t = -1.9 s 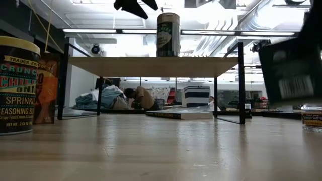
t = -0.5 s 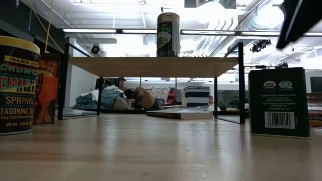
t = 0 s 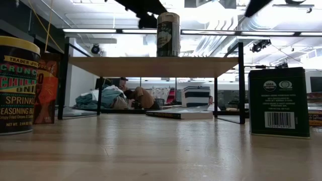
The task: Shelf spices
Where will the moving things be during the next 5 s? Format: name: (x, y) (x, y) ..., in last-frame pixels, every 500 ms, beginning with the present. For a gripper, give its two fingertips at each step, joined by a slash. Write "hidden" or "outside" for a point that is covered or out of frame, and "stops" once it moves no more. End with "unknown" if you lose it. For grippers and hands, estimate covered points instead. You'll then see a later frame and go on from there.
white-lidded bagel seasoning jar: hidden hidden hidden hidden hidden hidden (88, 16) (113, 71) (116, 90) (113, 91) (113, 91)
robot's left gripper: (165, 26)/(169, 16) (169, 36)/(171, 28) (169, 48)/(170, 41) (170, 52)/(169, 48) (160, 20)/(161, 18) outside (112, 4)/outside (133, 72)/(123, 70) (139, 76)/(127, 72) (147, 16)/outside (159, 11)/outside
robot's right gripper: outside/(249, 16) outside/(241, 4) outside/(238, 1) outside/(238, 1) outside/(238, 3) (210, 11)/(220, 21) outside/(235, 0) outside outside outside outside

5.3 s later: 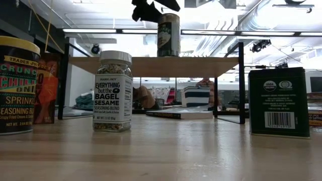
dark-labelled furikake seasoning jar: (169, 37) (169, 37) (169, 37) (169, 37) (155, 14) (88, 9) (83, 58) (81, 82) (84, 90) (88, 92) (88, 92)
robot's left gripper: (168, 23)/(178, 11) (169, 22)/(180, 10) (168, 25)/(179, 15) (171, 37)/(182, 26) (161, 2)/outside outside (97, 53)/(100, 46) (92, 81)/(100, 75) (92, 87)/(104, 75) (110, 46)/(117, 24) (102, 21)/(105, 6)
robot's right gripper: outside outside outside outside outside outside outside outside outside outside (241, 10)/(241, 11)

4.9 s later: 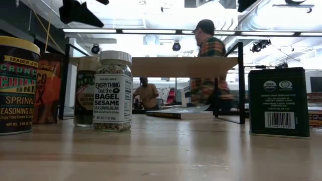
white-lidded bagel seasoning jar: (113, 91) (113, 91) (113, 91) (113, 91) (113, 91) (113, 91) (113, 91) (113, 91) (113, 91) (113, 91) (97, 91)
robot's left gripper: (104, 26)/(108, 4) (100, 23)/(100, 23) (103, 48)/(103, 48) (112, 72)/(112, 72) (116, 70)/(116, 70) (62, 32)/(62, 32) (41, 1)/(41, 1) (45, 13)/(45, 13) (43, 2)/(43, 2) (49, 1)/(49, 1) (50, 1)/(50, 1)
robot's right gripper: (241, 4)/(240, 11) (259, 55)/(259, 55) (227, 65)/(227, 65) (217, 70)/(217, 70) (208, 64)/(208, 64) (227, 25)/(227, 25) (233, 20)/(233, 20) (169, 29)/(169, 29) (159, 59)/(159, 59) (148, 65)/(148, 65) (113, 71)/(113, 71)

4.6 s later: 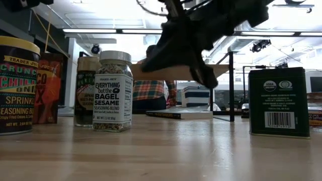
green pepper tin: (279, 103) (279, 103) (279, 103) (279, 103) (279, 103) (276, 102) (260, 100) (237, 99) (193, 100) (155, 100) (117, 100)
white-lidded bagel seasoning jar: (113, 91) (93, 91) (84, 92) stops
dark-labelled furikake seasoning jar: (88, 92) (94, 92) (96, 92) (92, 92) (75, 92) (71, 92) stops
robot's left gripper: (50, 1)/(50, 1) (51, 1)/(51, 1) (52, 1)/(52, 1) (61, 2)/(61, 2) (66, 2)/(66, 2) (67, 1)/(67, 1) stops
robot's right gripper: (142, 70)/(142, 70) (103, 71)/(103, 71) (117, 63)/(117, 63) (117, 70)/(117, 70) (99, 61)/(99, 61) (201, 58)/(201, 58) (280, 88)/(280, 88) (227, 83)/(227, 83) (227, 78)/(227, 78) (262, 83)/(262, 83) (138, 63)/(138, 63)

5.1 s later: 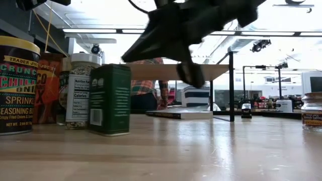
robot's left gripper: (69, 2)/(69, 2) (70, 3)/(70, 3) (78, 8)/(78, 8) (84, 10)/(84, 10) (32, 30)/(32, 30) (32, 73)/(32, 73) (33, 95)/(33, 95) (40, 91)/(40, 91) (43, 85)/(43, 85) (71, 55)/(71, 55) (83, 31)/(83, 31)
robot's right gripper: (124, 59)/(124, 59) (152, 68)/(152, 68) (131, 71)/(131, 71) (127, 64)/(127, 64) (130, 31)/(130, 31) outside outside outside outside outside (205, 14)/(205, 14)

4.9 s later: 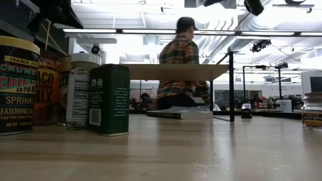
wooden shelf with black metal frame: (153, 86) (153, 86) (153, 86) (153, 86) (153, 86) (154, 86) (158, 84) (163, 83) stops
robot's left gripper: (83, 28)/(83, 28) (83, 47)/(83, 47) (100, 56)/(100, 56) (116, 68)/(116, 68) (120, 79)/(120, 79) (118, 84)/(118, 84) (121, 84)/(121, 84) (119, 81)/(119, 81) (120, 51)/(120, 51) (117, 22)/(117, 22) (118, 1)/(118, 1)
robot's right gripper: (204, 6)/(204, 6) (201, 37)/(201, 37) (211, 54)/(211, 54) (199, 62)/(199, 62) (201, 74)/(201, 74) (204, 76)/(204, 76) (206, 78)/(206, 78) (210, 80)/(210, 80) (203, 63)/(203, 63) (239, 20)/(239, 20) outside

